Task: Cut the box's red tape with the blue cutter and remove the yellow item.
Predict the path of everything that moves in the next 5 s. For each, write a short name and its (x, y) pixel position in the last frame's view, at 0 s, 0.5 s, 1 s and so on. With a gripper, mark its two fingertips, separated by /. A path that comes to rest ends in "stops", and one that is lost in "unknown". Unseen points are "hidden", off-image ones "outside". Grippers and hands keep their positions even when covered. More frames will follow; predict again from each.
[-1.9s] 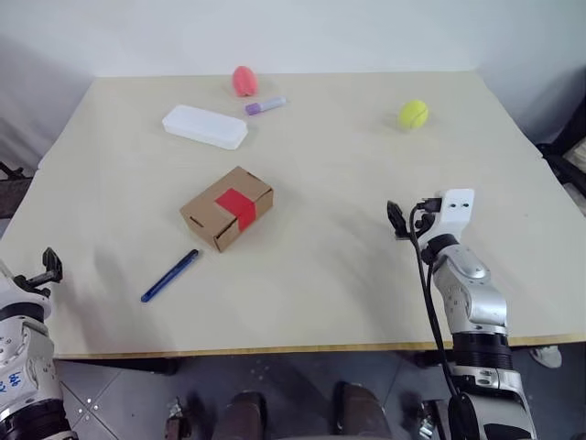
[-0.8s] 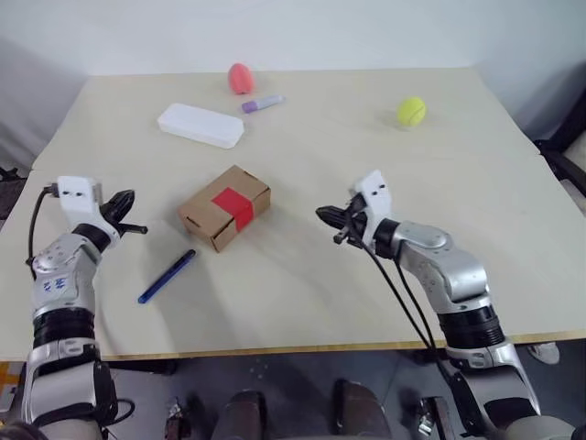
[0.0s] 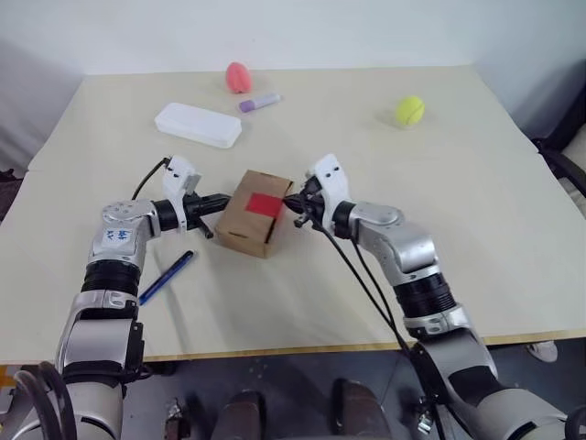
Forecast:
cardboard box with red tape: (254, 213) (294, 226) (301, 224) (307, 222) (311, 221) (326, 230) (334, 248) stops
left gripper: (229, 196)/(230, 200) (265, 227)/(266, 231) (261, 204)/(262, 208) (257, 181)/(258, 184) (269, 176)/(271, 179) (289, 194)/(290, 198) (293, 219)/(293, 224) (284, 214)/(285, 217) (240, 142)/(252, 158) (106, 211)/(138, 232) (19, 302)/(60, 320)
right gripper: (283, 200)/(286, 197) (305, 197)/(308, 194) (324, 223)/(326, 220) (342, 249)/(345, 247) (342, 264)/(345, 261) (348, 266)/(351, 263) (363, 282)/(365, 280) (375, 268)/(378, 265) (419, 217)/(437, 203) (379, 195)/(408, 169) (359, 192)/(384, 166)

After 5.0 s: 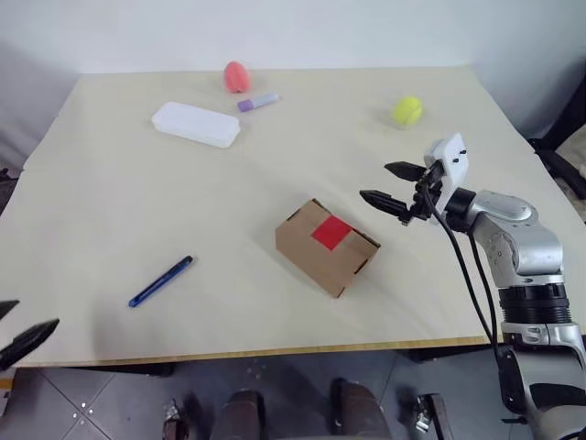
blue cutter: (165, 280) (165, 280) (165, 280) (167, 281) (168, 288) (211, 315) (211, 324) (213, 323) (213, 324) (217, 324) (220, 324)
left gripper: (19, 302)/(60, 320) (91, 289)/(114, 320) (147, 275)/(164, 307) (153, 278)/(161, 294) (162, 290)/(163, 296) (201, 313)/(202, 324) (203, 320)/(203, 330) (205, 320)/(205, 330) stops
right gripper: (359, 192)/(384, 166) (372, 257)/(373, 213) (384, 282)/(386, 236) (386, 280)/(389, 234) (372, 271)/(375, 221) (275, 267)/(276, 245) (269, 311)/(266, 307) (256, 316)/(253, 312) (254, 303)/(250, 300) (252, 318)/(248, 310) (244, 325)/(239, 316)

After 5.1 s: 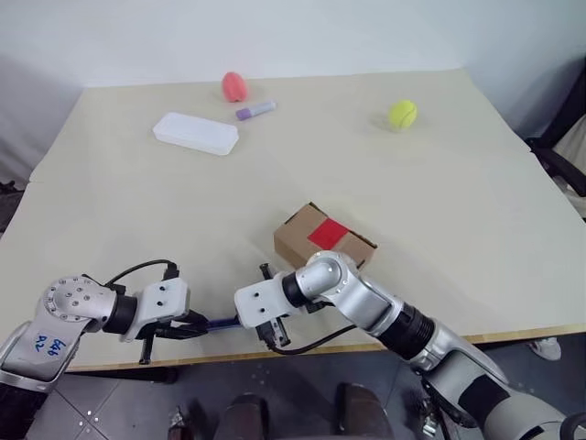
blue cutter: (221, 324) (220, 324) (219, 287) (233, 225) (252, 215) (263, 208) (267, 202) (281, 178) (321, 158) (359, 158) (367, 194)
left gripper: (209, 321)/(209, 331) (210, 321)/(210, 331) (211, 286)/(212, 294) (226, 225)/(230, 236) (244, 216)/(248, 225) (255, 210)/(259, 218) (247, 203)/(255, 217) (202, 184)/(228, 223) (233, 198)/(250, 232) (301, 222)/(302, 227) (309, 230)/(309, 235)
right gripper: (242, 325)/(237, 317) (230, 325)/(227, 318) (259, 261)/(260, 233) (281, 214)/(296, 183) (267, 213)/(283, 192) (258, 212)/(271, 200) (263, 204)/(268, 197) (277, 181)/(278, 176) (316, 163)/(318, 157) (352, 164)/(354, 158) (356, 200)/(359, 194)

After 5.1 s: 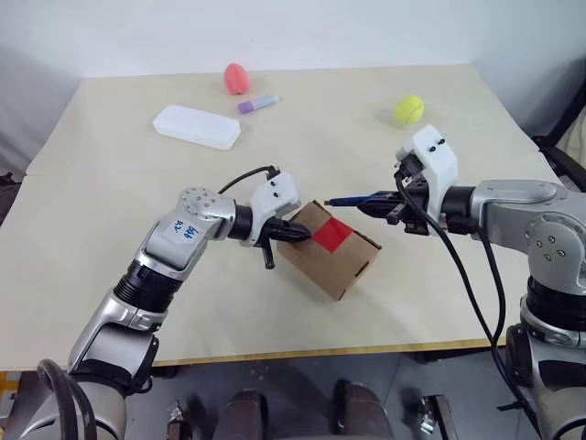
blue cutter: (368, 201) (364, 201) (363, 202) (365, 208) (368, 208) (372, 208) (374, 209) (376, 211) (379, 214) (382, 218) (385, 222)
left gripper: (310, 232)/(310, 236) (313, 232)/(313, 236) (315, 232)/(315, 236) (316, 232)/(316, 237) (316, 232)/(316, 237) (316, 233)/(316, 237) (317, 233)/(317, 237) (318, 232)/(317, 237) (320, 232)/(319, 236) stops
right gripper: (357, 207)/(360, 202) (354, 208)/(357, 203) (354, 210)/(356, 204) (355, 215)/(358, 210) (359, 215)/(361, 210) (363, 215)/(365, 210) (365, 217)/(368, 211) (368, 218)/(371, 213) (371, 222)/(374, 217) (376, 227)/(379, 222) (381, 233)/(385, 227)

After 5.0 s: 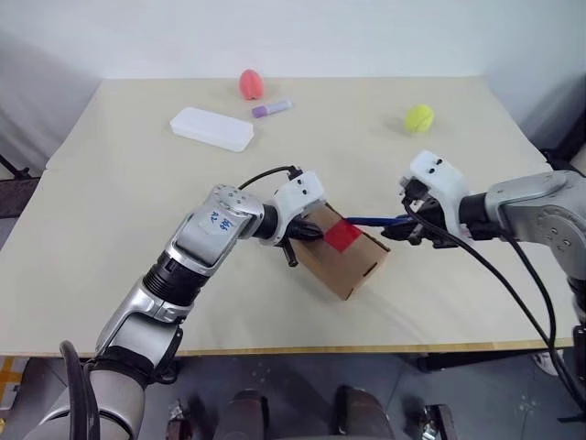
cardboard box with red tape: (338, 249) (336, 249) (332, 247) (335, 247) (335, 247) (331, 246) (331, 246) (327, 246) (319, 248) (282, 253) (284, 252)
blue cutter: (385, 222) (396, 229) (387, 225) (413, 233) (442, 206) (438, 248) (438, 248) (438, 248) hidden hidden hidden
left gripper: (323, 232)/(322, 236) (322, 231)/(321, 236) (319, 229)/(318, 234) (322, 229)/(322, 234) (322, 228)/(321, 233) (301, 227)/(300, 231) (264, 247)/(264, 251) (273, 262)/(273, 265) (278, 242)/(278, 246) (255, 234)/(255, 238) (249, 228)/(249, 231)
right gripper: (381, 233)/(385, 227) (392, 240)/(395, 234) (382, 236)/(385, 230) (415, 245)/(418, 238) (443, 217)/(448, 211) (443, 239)/(454, 232) (422, 217)/(438, 197) (377, 223)/(393, 197) (336, 227)/(338, 224) (310, 241)/(311, 237) (312, 232)/(317, 222)

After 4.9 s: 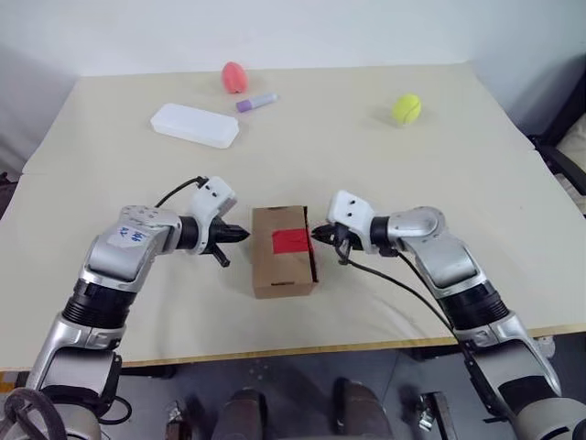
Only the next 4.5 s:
left gripper: (249, 232)/(249, 236) (247, 211)/(247, 214) (277, 225)/(277, 228) (281, 225)/(281, 228) (281, 225)/(281, 228) (282, 225)/(282, 229) (283, 225)/(283, 229) (284, 226)/(284, 230) (282, 227)/(282, 231) (279, 230)/(279, 233)
right gripper: (310, 235)/(312, 231) (319, 222)/(338, 185) (304, 225)/(322, 192) (319, 245)/(331, 207) (332, 260)/(339, 222) (328, 253)/(338, 216) (326, 268)/(334, 232) (339, 279)/(350, 250) (309, 258)/(331, 244) (300, 252)/(308, 247)

